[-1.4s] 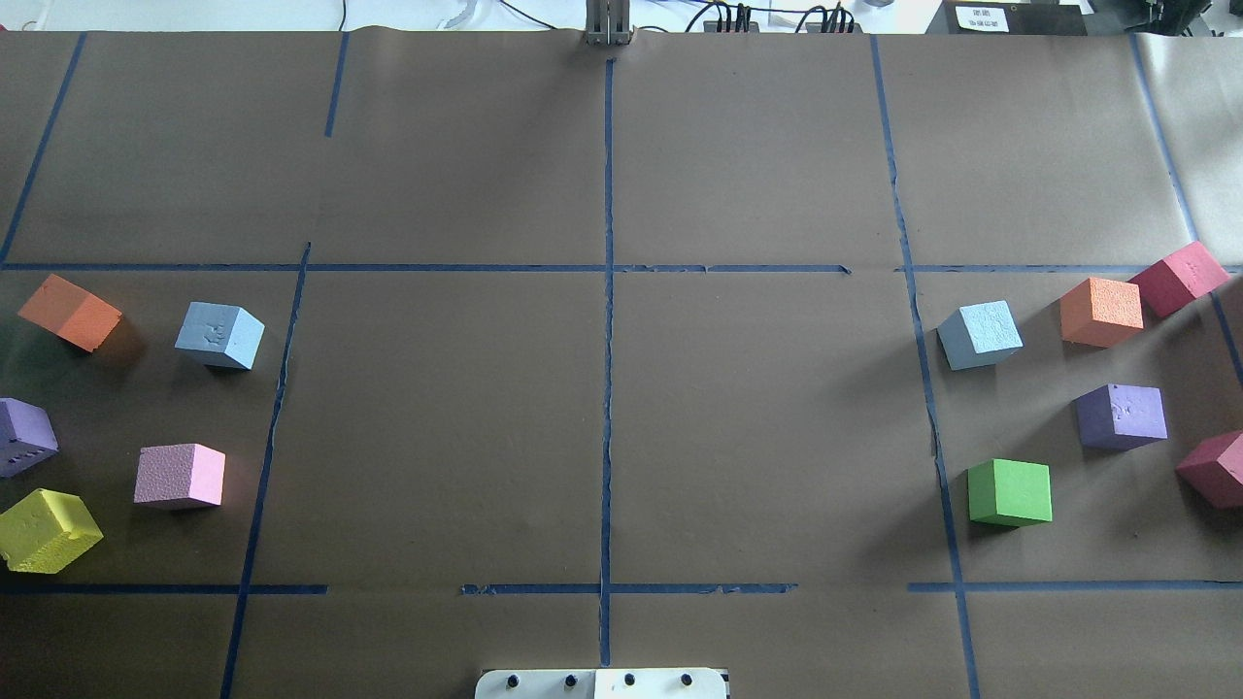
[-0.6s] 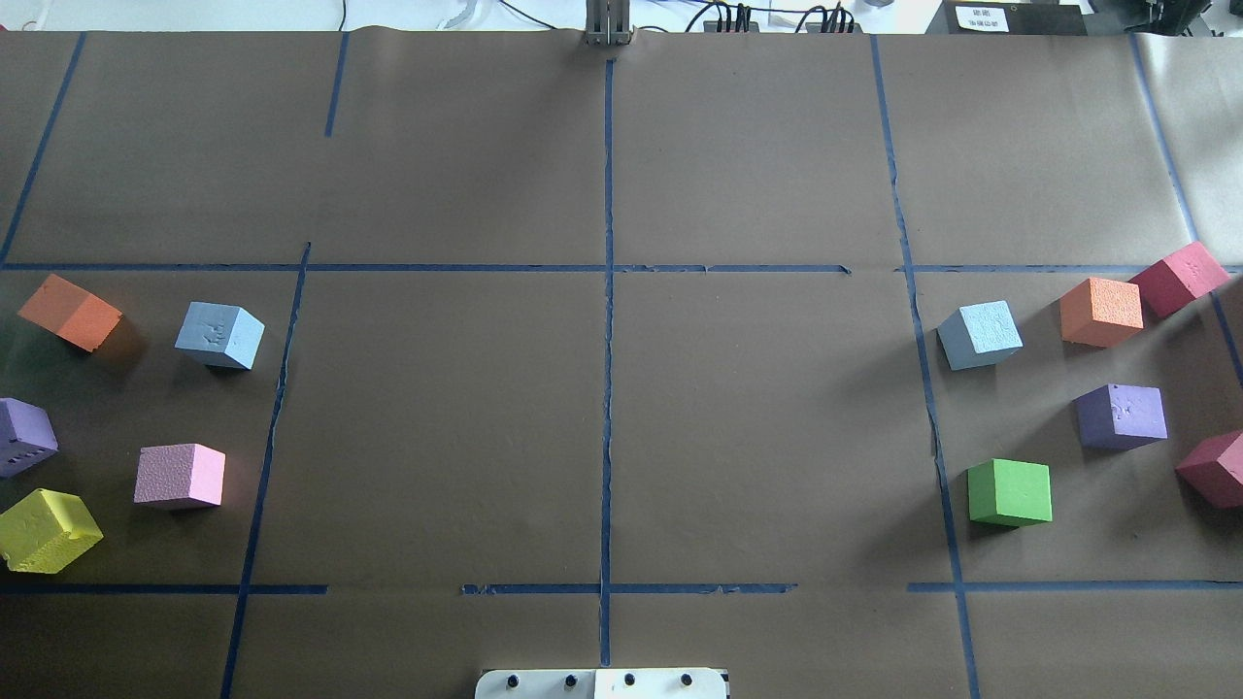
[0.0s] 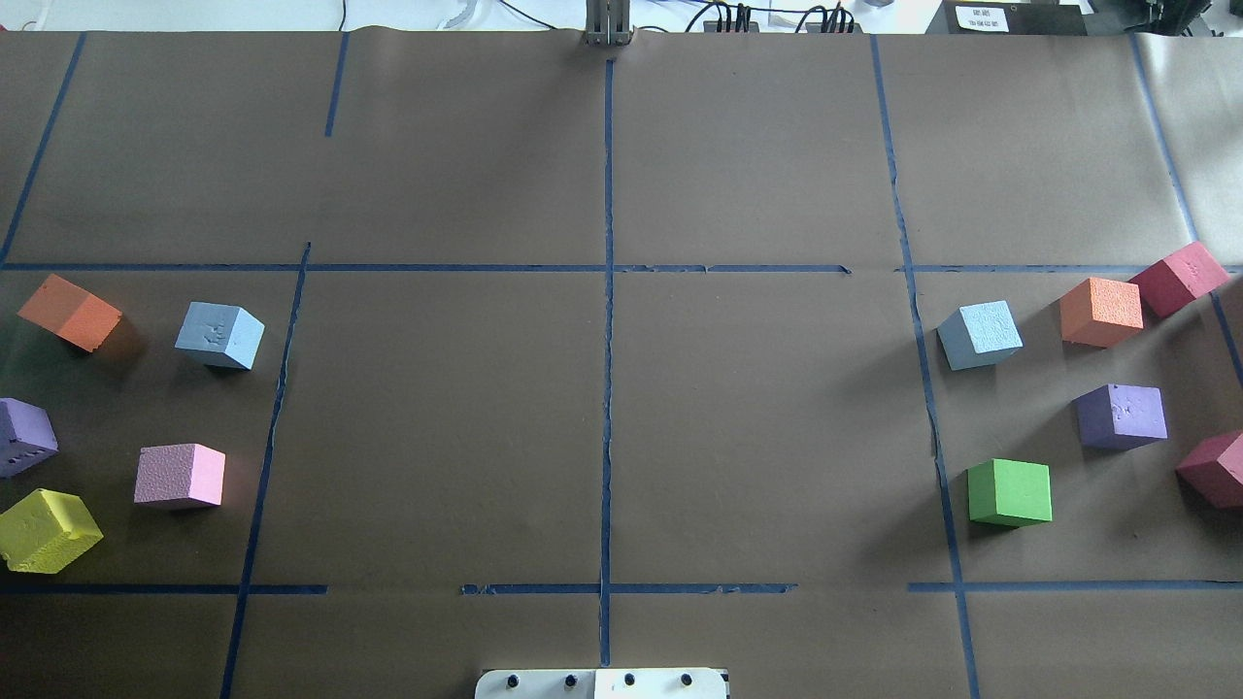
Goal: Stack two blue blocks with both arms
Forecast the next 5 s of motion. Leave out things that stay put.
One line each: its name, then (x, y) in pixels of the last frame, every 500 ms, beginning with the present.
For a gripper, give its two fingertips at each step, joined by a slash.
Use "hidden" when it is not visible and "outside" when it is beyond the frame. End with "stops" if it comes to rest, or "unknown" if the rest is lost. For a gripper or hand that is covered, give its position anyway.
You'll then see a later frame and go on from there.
light blue block: (979, 334) (979, 334) (979, 334) (979, 334) (975, 326) (970, 317) (891, 313) (714, 313) (605, 346) (595, 371) (606, 373)
robot's right gripper: outside (1166, 218)/(1237, 216) (1018, 273)/(1087, 269) (964, 313)/(1031, 303) (945, 336)/(1009, 324) (951, 338)/(991, 331) (891, 289)/(932, 282) (699, 301)/(743, 301) (583, 344)/(627, 346) (579, 368)/(622, 371) (587, 372)/(633, 375)

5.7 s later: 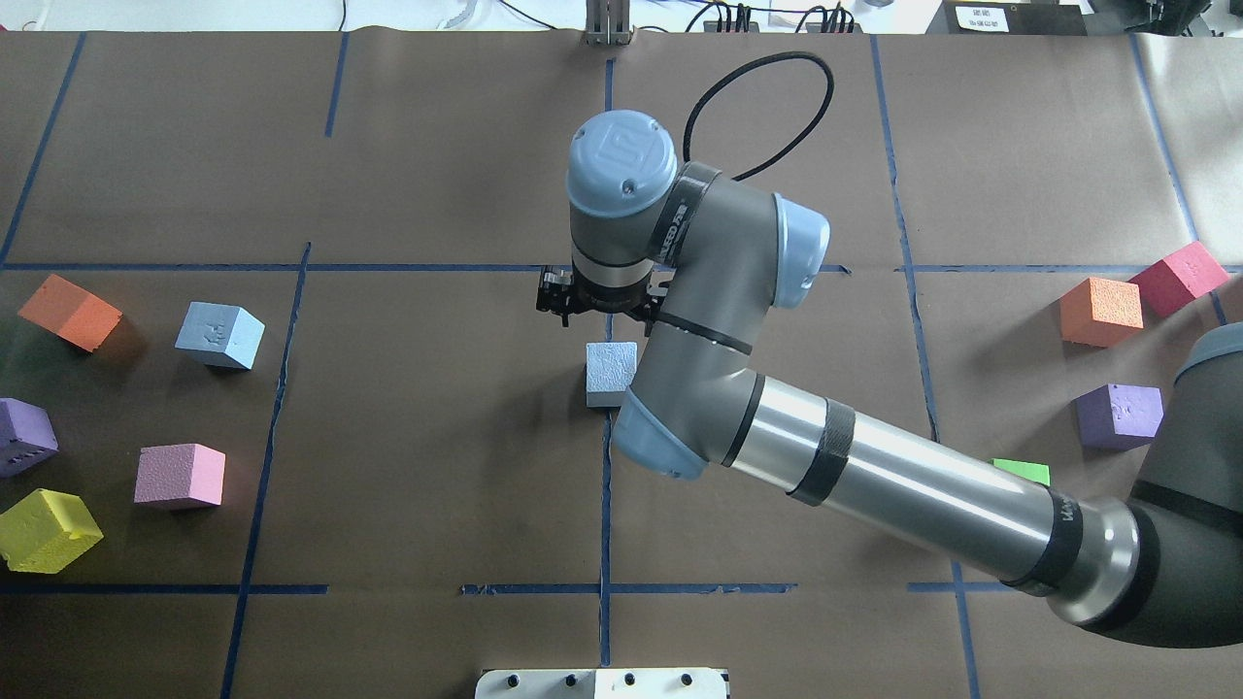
light blue block: (220, 334) (220, 334) (220, 334) (220, 334) (220, 334) (220, 334) (220, 335) (217, 330) (238, 301) (377, 268) (497, 291)
robot's left gripper: outside outside outside (77, 260)/(151, 270) (141, 300)/(211, 309) (172, 314)/(241, 324) (195, 326)/(260, 336) (198, 326)/(243, 331) (228, 270)/(281, 273) (357, 261)/(414, 262) (489, 285)/(544, 288)
robot's right gripper: (573, 319)/(647, 328) (673, 235)/(753, 245) (855, 154)/(939, 152) (1027, 110)/(1112, 98) (1084, 112)/(1168, 102) (1087, 114)/(1172, 104) (1088, 115)/(1172, 105) (1088, 113)/(1172, 103) (1136, 150)/(1219, 140) outside outside

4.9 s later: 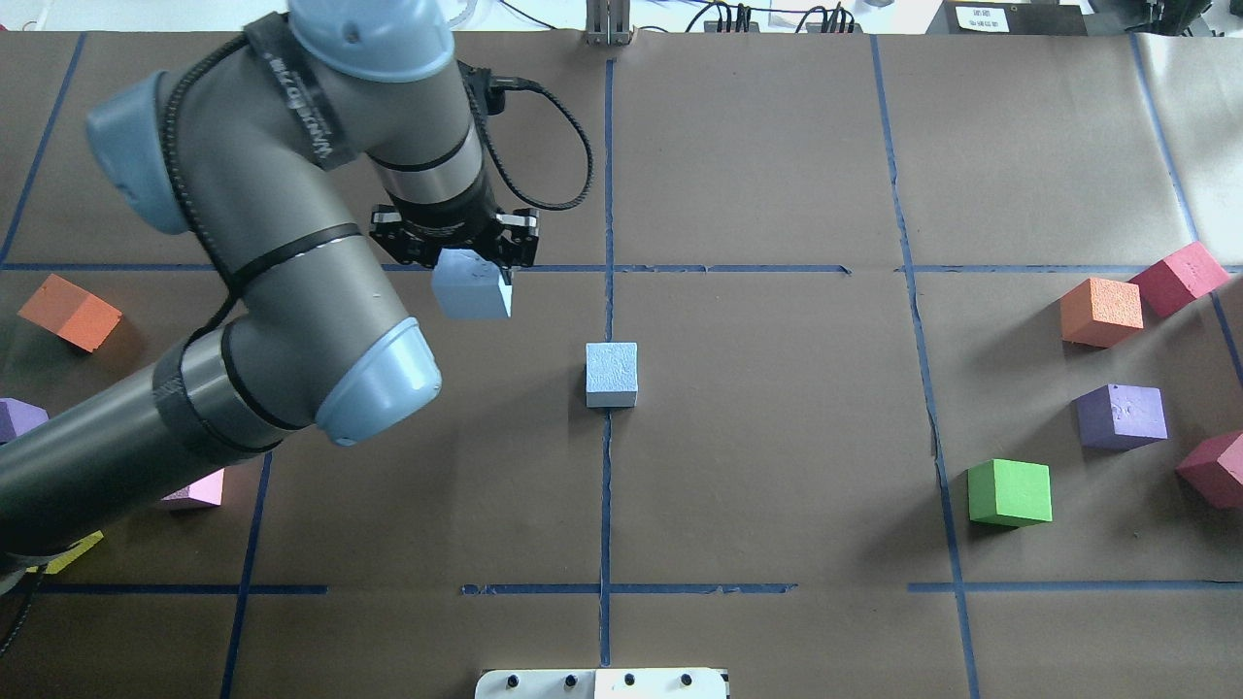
light blue block: (472, 284) (562, 313) (589, 338) (602, 349) (610, 355) stops
robot's left gripper: (464, 279)/(520, 281) (541, 306)/(593, 310) (575, 338)/(625, 341) (586, 348)/(635, 350) (577, 347)/(645, 348) (571, 333)/(650, 332) (501, 307)/(589, 313) (266, 250)/(356, 273) outside/(46, 225) outside outside

